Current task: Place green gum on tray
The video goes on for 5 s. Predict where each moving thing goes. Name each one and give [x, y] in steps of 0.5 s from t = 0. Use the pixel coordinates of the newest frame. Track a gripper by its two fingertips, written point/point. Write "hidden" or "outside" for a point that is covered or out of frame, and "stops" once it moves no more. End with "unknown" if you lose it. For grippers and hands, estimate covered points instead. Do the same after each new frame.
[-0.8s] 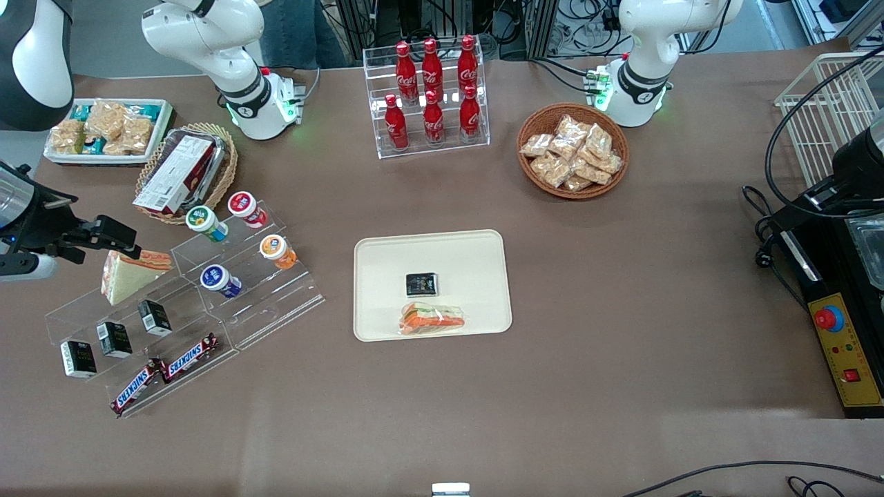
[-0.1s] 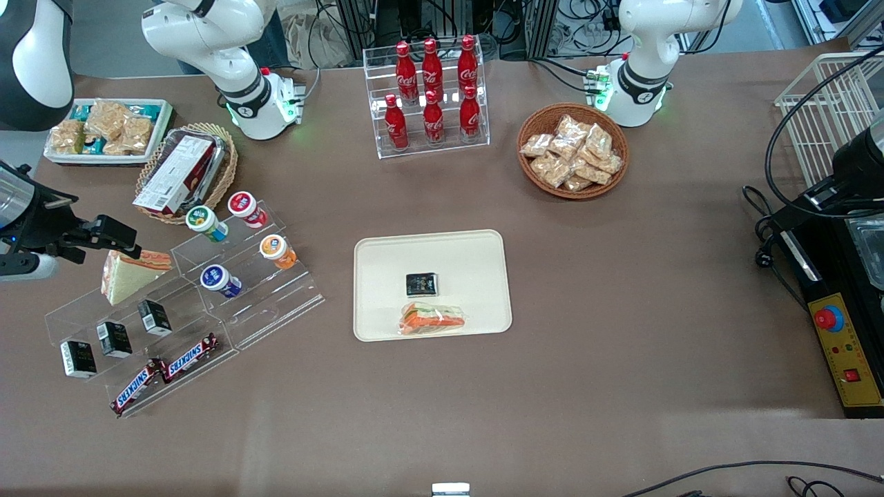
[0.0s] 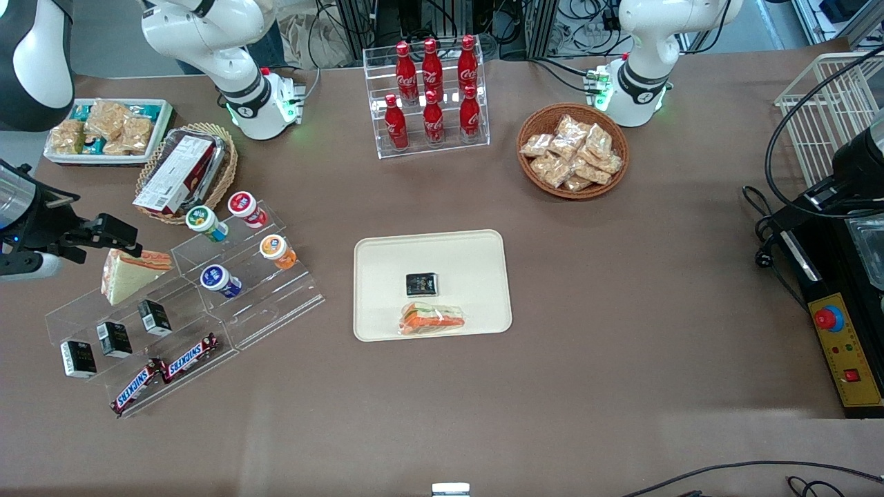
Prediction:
green gum bottle: [207, 224] [207, 224] [207, 224] [207, 224] [207, 224] [207, 224] [207, 224] [207, 224] [196, 234] [241, 231] [289, 234]
gripper: [88, 259]/[139, 253] [99, 245]/[149, 237] [123, 230]/[170, 221] [146, 215]/[190, 206] [170, 220]/[211, 212] [181, 220]/[220, 211] [190, 222]/[219, 215] [192, 223]/[216, 217] [169, 232]/[196, 224] [226, 221]/[254, 218] [275, 223]/[300, 225]

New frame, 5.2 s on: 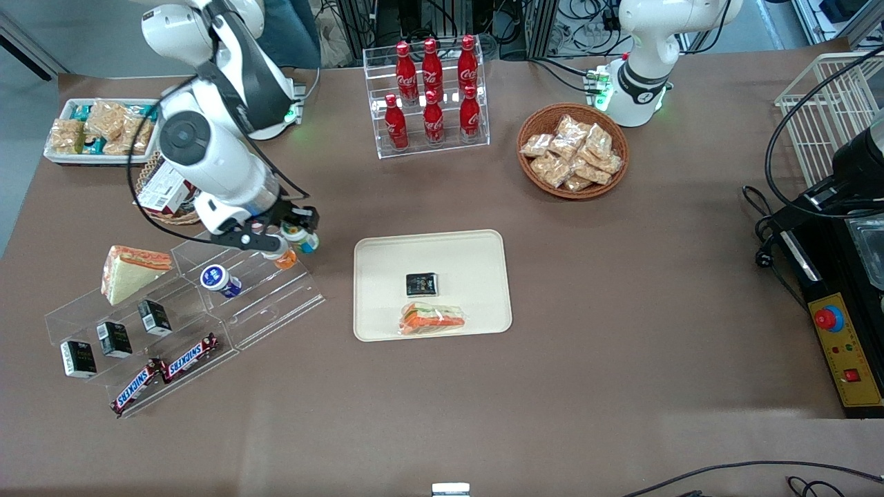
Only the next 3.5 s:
green gum bottle: [300, 237] [345, 246] [361, 258] [370, 261] stops
gripper: [288, 227]/[313, 230] [333, 234]/[356, 238] [349, 249]/[372, 252] [360, 257]/[382, 260] [362, 257]/[384, 260] [354, 260]/[390, 264] [303, 258]/[346, 257] [202, 243]/[249, 241]

